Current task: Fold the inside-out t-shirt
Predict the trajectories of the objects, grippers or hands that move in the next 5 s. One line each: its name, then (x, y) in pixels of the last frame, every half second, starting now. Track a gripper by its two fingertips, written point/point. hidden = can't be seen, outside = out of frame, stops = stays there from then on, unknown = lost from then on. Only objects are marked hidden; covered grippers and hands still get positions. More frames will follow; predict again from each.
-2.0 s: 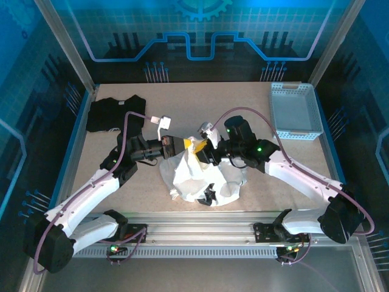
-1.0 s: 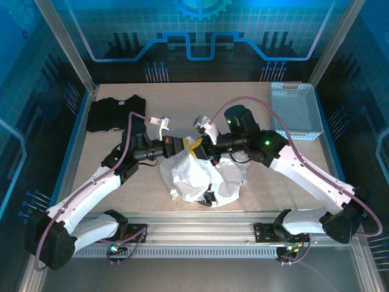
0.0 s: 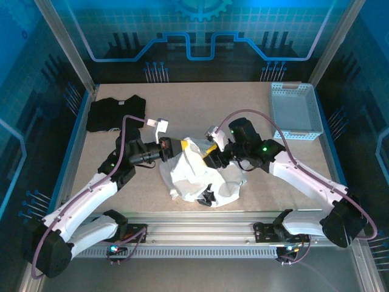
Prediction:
robot's left gripper: (187, 143)/(187, 143) (185, 142)/(185, 142) (156, 151)/(165, 150) (164, 161)/(177, 161) (171, 147)/(175, 147) (174, 152)/(175, 152) (174, 165)/(181, 166) (179, 171)/(190, 178) (178, 173)/(191, 185) (184, 166)/(195, 179) (185, 164)/(185, 164)
robot's right gripper: (203, 159)/(208, 153) (205, 154)/(205, 154) (181, 149)/(181, 149) (189, 147)/(189, 147) (191, 149)/(191, 149) (209, 140)/(209, 140) (202, 142)/(202, 142) (203, 136)/(203, 136) stops

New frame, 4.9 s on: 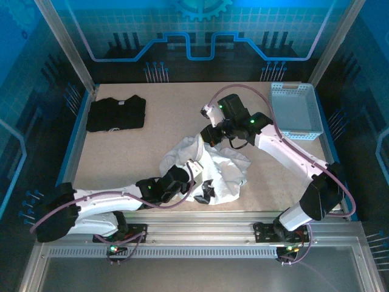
white t-shirt: (205, 172) (201, 172) (197, 170) (193, 164) (178, 152) (176, 154) (180, 159) (181, 159) (182, 159) (182, 159) (182, 145)
robot's left gripper: (191, 168)/(191, 168) (155, 138)/(156, 138) (145, 138)/(146, 138) (141, 131)/(141, 131) (111, 94)/(111, 94) (125, 125)/(125, 125) (129, 131)/(129, 131) (131, 130)/(131, 130) (131, 130)/(132, 130) (132, 131)/(132, 131) (129, 119)/(129, 119)
robot's right gripper: (202, 136)/(202, 136) (190, 155)/(195, 152) (218, 156)/(230, 152) (228, 138)/(228, 138) (252, 111)/(252, 111) (223, 164)/(234, 161) (225, 167)/(237, 165) (226, 172)/(236, 171) (236, 170)/(240, 170) (233, 175)/(237, 175) (243, 124)/(243, 124)

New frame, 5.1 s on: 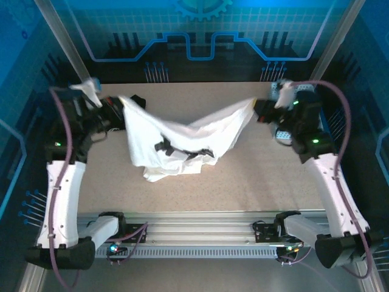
white t-shirt: (182, 141) (183, 126) (184, 111) (184, 125) (185, 139) (182, 142) (177, 139) stops
robot's left gripper: (120, 101)/(120, 101) (70, 36)/(70, 35) (101, 50)/(101, 50) (39, 56)/(40, 56) (24, 40)/(24, 40) (129, 55)/(130, 55) (139, 75)/(152, 69) (137, 128)/(148, 117) (139, 147)/(150, 137) stops
robot's right gripper: (254, 102)/(254, 102) (295, 62)/(295, 62) (269, 68)/(269, 68) (318, 68)/(318, 68) (342, 79)/(342, 79) (268, 69)/(268, 69) (245, 82)/(253, 82) (243, 156)/(254, 156) (238, 174)/(248, 174) (241, 176)/(244, 176) (244, 160)/(256, 160)

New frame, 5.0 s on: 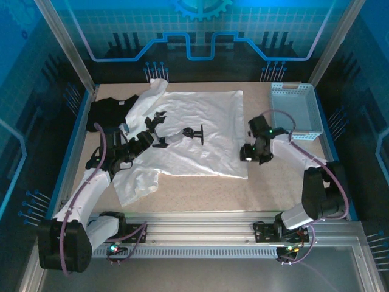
white t-shirt: (176, 137) (176, 137) (176, 137) (176, 137) (176, 137) (178, 138) (182, 138) (186, 138) (188, 137) (198, 134) (198, 134)
light blue plastic basket: (296, 111) (296, 111) (307, 110) (312, 109) stops
robot's left gripper: (140, 148)/(151, 138) (143, 149)/(155, 139) (145, 149)/(156, 139) (144, 150)/(157, 140) (145, 151)/(158, 143) (145, 152)/(158, 143) (145, 158)/(159, 150) (150, 159)/(164, 151) (163, 132)/(176, 124) (184, 123)/(198, 118) (143, 157)/(159, 152)
robot's right gripper: (244, 158)/(256, 159) (249, 113)/(260, 114) (270, 108)/(280, 111) (249, 119)/(261, 120) (241, 176)/(254, 175) (240, 175)/(246, 174) (258, 165)/(258, 165) (259, 163)/(259, 163) (258, 162)/(258, 162) (267, 160)/(267, 160) (263, 160)/(263, 160)

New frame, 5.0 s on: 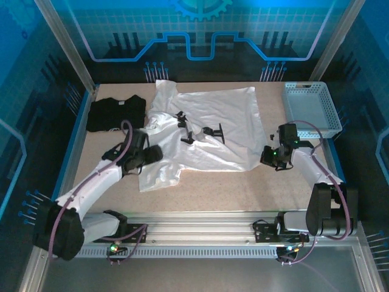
white t-shirt: (198, 134) (198, 134) (198, 134) (198, 132) (196, 122) (182, 127) (203, 131) (188, 90) (178, 139) (204, 144) (205, 141)
robot's left gripper: (143, 158)/(158, 153) (135, 183)/(147, 178) (136, 190)/(145, 187) (139, 187)/(140, 187) (118, 113)/(118, 113) (71, 67)/(71, 67) (116, 43)/(116, 43) (68, 51)/(68, 51) (19, 51)/(19, 51) (136, 46)/(136, 46) (160, 82)/(172, 78)
robot's right gripper: (263, 160)/(263, 160) (261, 160)/(261, 160) (261, 160)/(261, 160) (260, 158)/(260, 158) (278, 112)/(279, 112) (322, 87)/(323, 87) (291, 71)/(291, 71) (315, 78)/(315, 78) (340, 89)/(340, 89) (290, 76)/(291, 76) (253, 85)/(263, 86)

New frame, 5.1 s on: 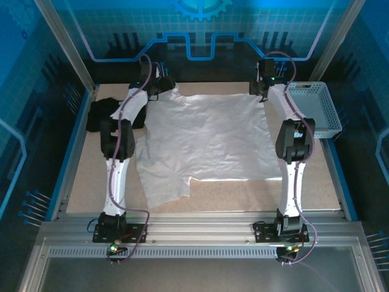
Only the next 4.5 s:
white t-shirt: (204, 141) (204, 141) (206, 141) (217, 141) (219, 141) (219, 141) (217, 141) stops
robot's left gripper: (159, 87)/(171, 82) (148, 114)/(160, 106) (146, 124)/(158, 116) (144, 137)/(157, 129) (154, 140)/(167, 133) (152, 139)/(164, 131) (144, 144)/(157, 136) (142, 138)/(155, 129) (154, 152)/(167, 145) (160, 153)/(173, 147)
robot's right gripper: (253, 89)/(263, 89) (243, 113)/(253, 113) (251, 122)/(260, 123) (268, 126)/(276, 126) (254, 123)/(264, 124) (251, 130)/(261, 130) (251, 129)/(261, 130) (251, 141)/(262, 143) (278, 163)/(289, 169) (285, 178)/(294, 184)

